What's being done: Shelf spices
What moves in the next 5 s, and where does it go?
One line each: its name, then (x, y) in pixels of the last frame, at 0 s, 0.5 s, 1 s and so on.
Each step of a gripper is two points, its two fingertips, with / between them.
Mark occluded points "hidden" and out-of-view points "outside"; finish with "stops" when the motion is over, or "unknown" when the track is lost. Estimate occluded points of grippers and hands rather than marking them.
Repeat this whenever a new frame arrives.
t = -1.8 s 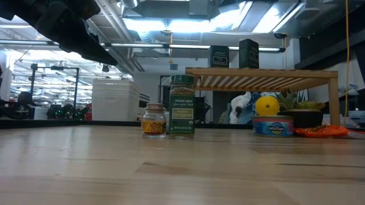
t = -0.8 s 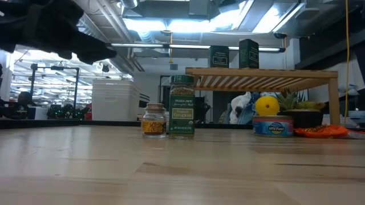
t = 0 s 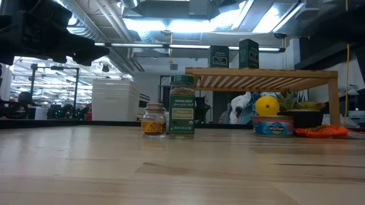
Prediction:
robot's left gripper: (110, 52)/(95, 46) (108, 59)/(94, 51) (94, 95)/(78, 91) (91, 101)/(74, 98) stops
robot's right gripper: (322, 25)/(317, 34) (304, 38)/(309, 45) (303, 40)/(309, 46) (304, 47)/(307, 52) (298, 33)/(296, 38) (279, 33)/(277, 37) (261, 48)/(258, 53) (253, 55)/(247, 62) (250, 61)/(246, 69) (250, 61)/(247, 69) (250, 60)/(248, 63)

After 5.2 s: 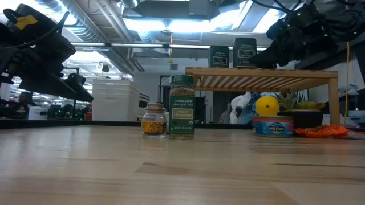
green black pepper tin: (245, 53) (245, 53) (250, 39) (265, 35) (281, 31) (263, 46) (244, 62) (226, 77) (222, 98) (222, 111) (224, 115)
robot's right gripper: (250, 60)/(248, 63) (250, 60)/(248, 63) (257, 43)/(254, 48) (275, 11)/(268, 18) (287, 40)/(280, 46) (282, 46)/(275, 53) (249, 58)/(244, 65) (229, 89)/(225, 93) (227, 113)/(224, 114) (227, 114)/(224, 115) (225, 100)/(222, 103)

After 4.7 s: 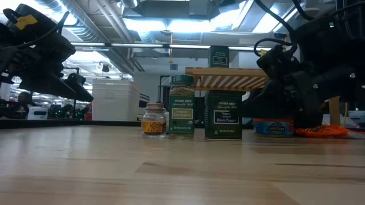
robot's right gripper: (227, 111)/(223, 112) (226, 91)/(221, 96) (234, 61)/(228, 70) (234, 33)/(234, 39) (235, 47)/(242, 49) (248, 18)/(255, 21) (251, 28)/(253, 32) (246, 35)/(244, 43) (235, 45)/(233, 53) (217, 51)/(215, 60) (214, 59)/(214, 67)

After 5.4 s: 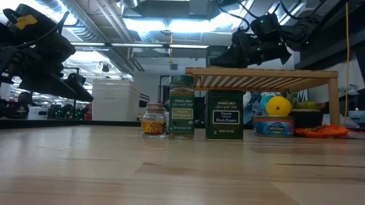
green black pepper tin: (217, 59) (216, 53) (240, 56) (265, 59) (283, 66) (278, 91) (278, 107) (274, 116) stops
robot's right gripper: (211, 61)/(212, 65) (211, 55)/(211, 59) (229, 44)/(230, 48) (255, 49)/(254, 54) (276, 71)/(274, 77) (265, 97)/(264, 102) (264, 117)/(262, 120) (261, 127)/(259, 129) (265, 134)/(261, 136) (278, 112)/(270, 123) (289, 83)/(276, 102)

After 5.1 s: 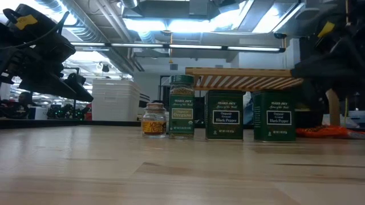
robot's left gripper: (91, 101)/(74, 98) (91, 101)/(74, 98) (95, 100)/(79, 103) (113, 38)/(103, 21) (116, 38)/(105, 19) (121, 33)/(113, 13) (124, 35)/(114, 17) (122, 54)/(115, 38) (116, 103)/(113, 94) (146, 119)/(149, 118) (148, 114)/(151, 109)
robot's right gripper: (290, 74)/(275, 94) outside/(282, 22) outside outside outside outside outside outside outside/(339, 13) outside/(343, 11) outside/(343, 13)

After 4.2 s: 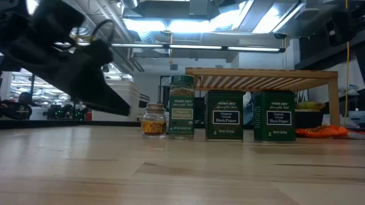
green black pepper tin: (225, 115) (225, 115) (225, 115) (225, 115) (225, 115) (225, 115) (225, 115) (227, 115) (233, 116) (236, 115) (240, 115)
green-capped oregano jar: (182, 107) (183, 107) (185, 107) (186, 107) (188, 108) (189, 108) (189, 108) (194, 108) (203, 97) (205, 68) (207, 39)
small corked saffron jar: (154, 121) (158, 121) (161, 121) (163, 121) (163, 121) (163, 121) (163, 121) (164, 121) (168, 121) (171, 121) (174, 121)
robot's left gripper: (129, 114)/(129, 110) (149, 117)/(151, 116) (158, 92)/(159, 83) (175, 83)/(181, 78) (177, 86)/(181, 80) (181, 84)/(185, 77) (184, 82)/(189, 76) (186, 92)/(190, 87) (208, 109)/(215, 109) (211, 105)/(215, 106) (211, 48)/(215, 43)

